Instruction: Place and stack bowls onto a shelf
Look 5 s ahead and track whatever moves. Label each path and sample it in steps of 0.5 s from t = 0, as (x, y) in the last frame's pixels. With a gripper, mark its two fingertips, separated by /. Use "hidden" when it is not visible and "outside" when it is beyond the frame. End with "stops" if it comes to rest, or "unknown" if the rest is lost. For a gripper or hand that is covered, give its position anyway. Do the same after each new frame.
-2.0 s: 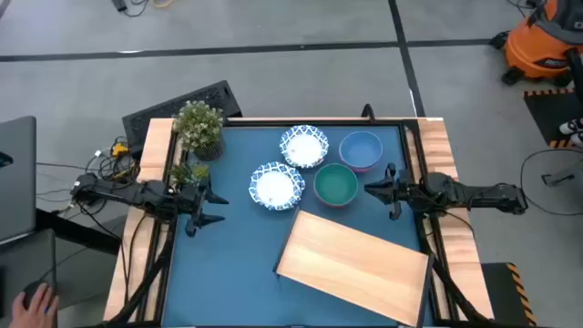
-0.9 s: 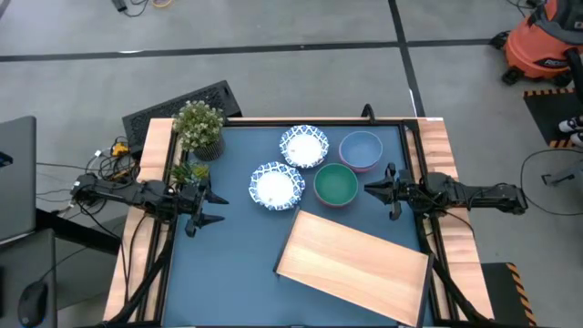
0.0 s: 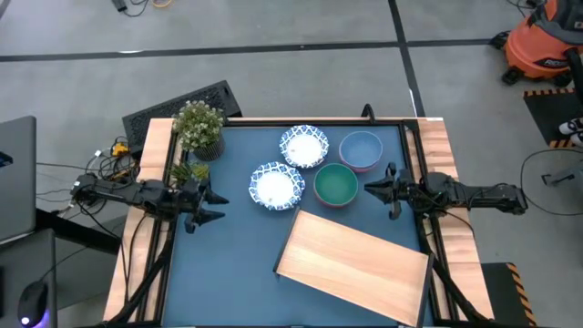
blue bowl: (361, 150) (361, 150) (361, 150) (361, 150) (361, 150) (361, 150) (361, 150) (368, 153) (378, 158) (386, 189) (394, 237)
robot's left gripper: (227, 204)/(223, 215) (227, 188)/(226, 199) (205, 157)/(197, 160) (207, 148)/(204, 151) (216, 153)/(216, 157) (221, 158)/(222, 162) (221, 158)/(222, 163) (221, 158)/(222, 163) (221, 158)/(222, 163) (219, 153)/(222, 158) (218, 151)/(222, 156)
robot's right gripper: (364, 188)/(364, 185) (368, 181)/(368, 179) (392, 143)/(392, 141) (373, 141)/(374, 138) (373, 159)/(374, 150) (369, 171)/(367, 158) (370, 173)/(368, 164) (371, 165)/(371, 164) (375, 161)/(375, 161) (387, 226)/(387, 225) (391, 274)/(391, 273)

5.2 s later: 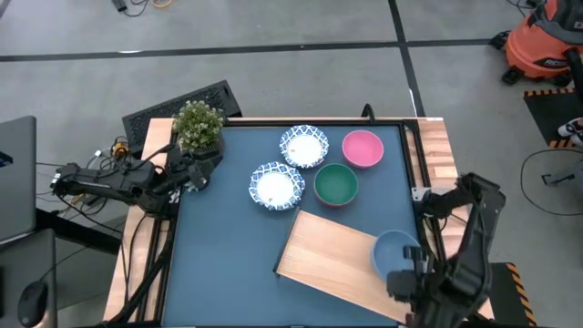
robot's left gripper: (219, 152)/(222, 157) (224, 161)/(225, 167) (241, 175)/(244, 184) (234, 163)/(241, 174) (212, 145)/(217, 155) (211, 144)/(216, 154) (211, 145)/(216, 153) stops
robot's right gripper: (399, 286)/(399, 285) (405, 299)/(404, 287) (394, 282)/(393, 265) (327, 184)/(329, 170) (270, 183)/(271, 171) (260, 204)/(261, 193) (254, 204)/(256, 194) (259, 203)/(261, 193) (262, 203)/(264, 193) (275, 168)/(280, 159) (292, 173)/(299, 167)

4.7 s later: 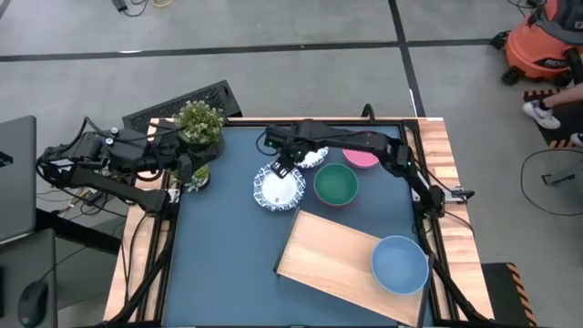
blue-patterned paper plate: (279, 187) (280, 187) (280, 188) (281, 187) (275, 184) (296, 195) (319, 222) (314, 257) (330, 249) (331, 252) (328, 254)
robot's right gripper: (286, 165)/(293, 158) (297, 179)/(303, 172) (298, 180)/(303, 175) (302, 177)/(302, 177) (293, 169)/(294, 169) (296, 146)/(296, 146) (334, 196)/(334, 196) (324, 231)/(324, 230) (350, 221)/(350, 220) (341, 229)/(341, 228) (335, 231)/(336, 225)

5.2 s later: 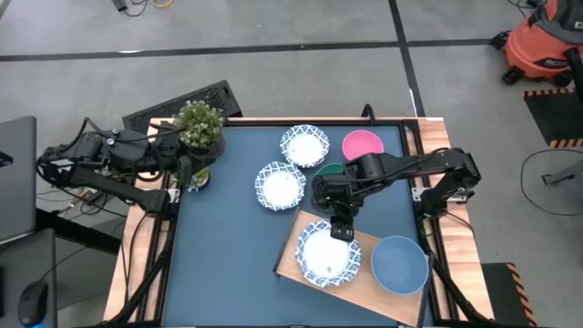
blue-patterned paper plate: (280, 186) (280, 186) (280, 186) (280, 186) (280, 186) (280, 188) (280, 188) (280, 188) (279, 188) (276, 188) (267, 179)
robot's right gripper: (333, 230)/(334, 220) (301, 174)/(306, 166) (294, 170)/(301, 165) (295, 178)/(302, 173) (298, 175)/(301, 172) (299, 174)/(299, 174) (292, 166)/(292, 166) (298, 180)/(306, 173) (298, 185)/(306, 179) (301, 182)/(301, 182) (282, 168)/(282, 168)

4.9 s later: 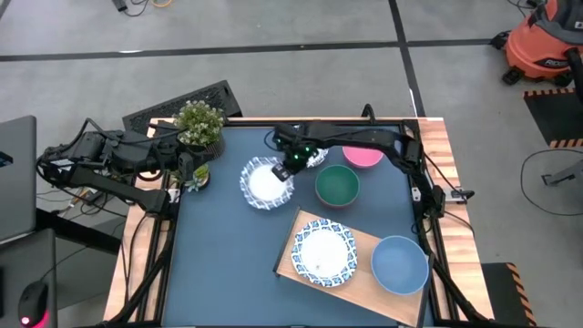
blue-patterned paper plate: (267, 182) (266, 168) (300, 225) (324, 251) (332, 245) (334, 248) (335, 251) stops
robot's right gripper: (287, 174)/(287, 174) (289, 156)/(290, 155) (341, 211)/(341, 211) (343, 227)/(343, 227) (348, 225)/(349, 224) (349, 227)/(349, 225) (338, 229)/(339, 220) (356, 239)/(356, 233) (362, 245)/(362, 245) (367, 254)/(367, 253) (370, 252)/(370, 251)

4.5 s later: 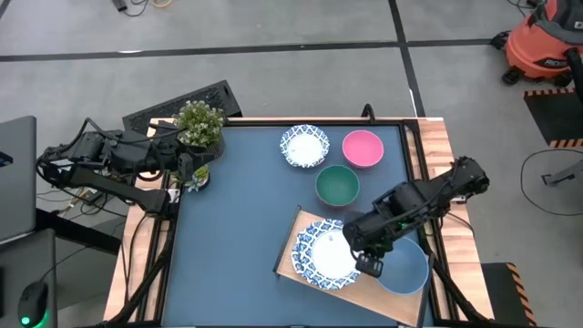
robot's right gripper: (367, 254)/(367, 253) (370, 252)/(370, 251) (368, 243)/(368, 242) (370, 242)/(371, 241) (362, 248)/(362, 247) (362, 246)/(362, 245) (345, 219)/(345, 218) (300, 169)/(302, 160) (291, 165)/(294, 156) (290, 169)/(293, 161) (293, 165)/(296, 157)

